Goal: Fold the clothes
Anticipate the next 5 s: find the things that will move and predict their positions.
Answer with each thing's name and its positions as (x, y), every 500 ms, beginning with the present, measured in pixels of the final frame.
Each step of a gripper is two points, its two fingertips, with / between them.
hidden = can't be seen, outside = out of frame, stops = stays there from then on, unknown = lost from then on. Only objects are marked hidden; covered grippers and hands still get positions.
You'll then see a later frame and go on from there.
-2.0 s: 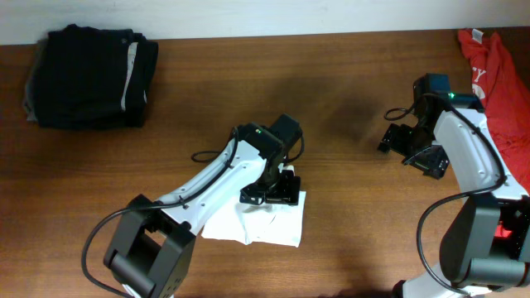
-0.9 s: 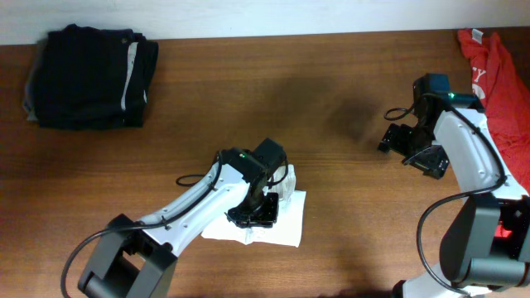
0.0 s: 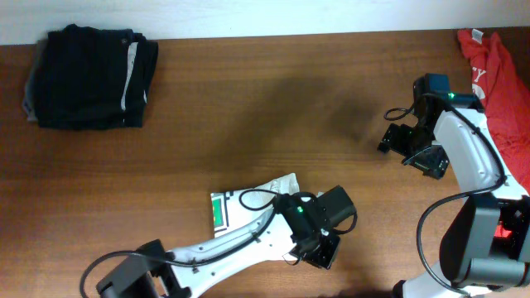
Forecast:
white folded shirt with green print: (262, 220) (263, 222) (272, 224) (279, 226) (280, 225) (283, 229) (288, 235) stops
robot's left gripper: (318, 256)/(324, 258) (274, 216)/(306, 221) (318, 243)/(337, 249) (316, 223)/(337, 232) (302, 219)/(328, 224) (308, 222)/(308, 222) (317, 250)/(341, 258) (310, 233)/(343, 241) (223, 172)/(263, 172) (243, 216)/(266, 215) (265, 232)/(266, 232)

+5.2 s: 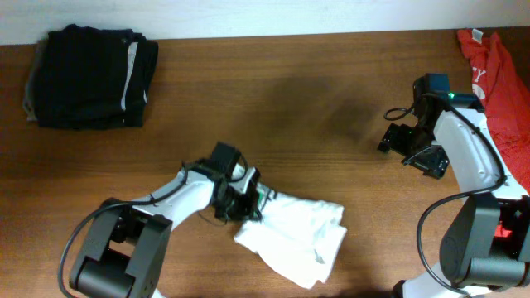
white folded shirt with green print: (292, 234) (216, 132) (165, 84) (131, 71) (106, 67) (98, 77) (99, 79) stops
robot's left gripper: (260, 219)/(260, 219) (186, 104)/(186, 104) (130, 66)/(131, 66) (84, 55)/(85, 55) (58, 63)/(59, 63) (21, 84)/(62, 67) (70, 73)/(70, 73) (74, 107)/(99, 95) (56, 94)/(102, 79) (120, 207)/(163, 192) (122, 225)/(168, 211)

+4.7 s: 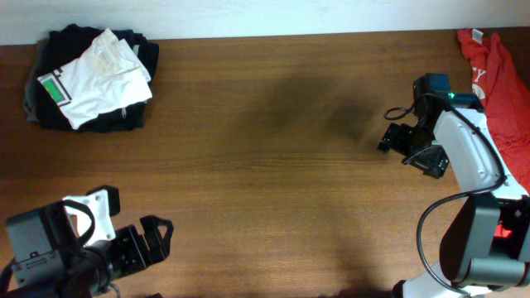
robot's left gripper: (128, 239)/(171, 222) (139, 189)/(188, 196) (156, 177)/(201, 192) (151, 187)/(194, 192) stops
robot's right gripper: (387, 153)/(424, 172) (387, 153)/(424, 172) (387, 153)/(424, 172) (387, 153)/(424, 172) (387, 153)/(424, 172) (391, 135)/(432, 155) (426, 164)/(474, 182) (377, 183)/(413, 188) (370, 176)/(406, 174) (370, 182)/(413, 179) (370, 182)/(413, 179)

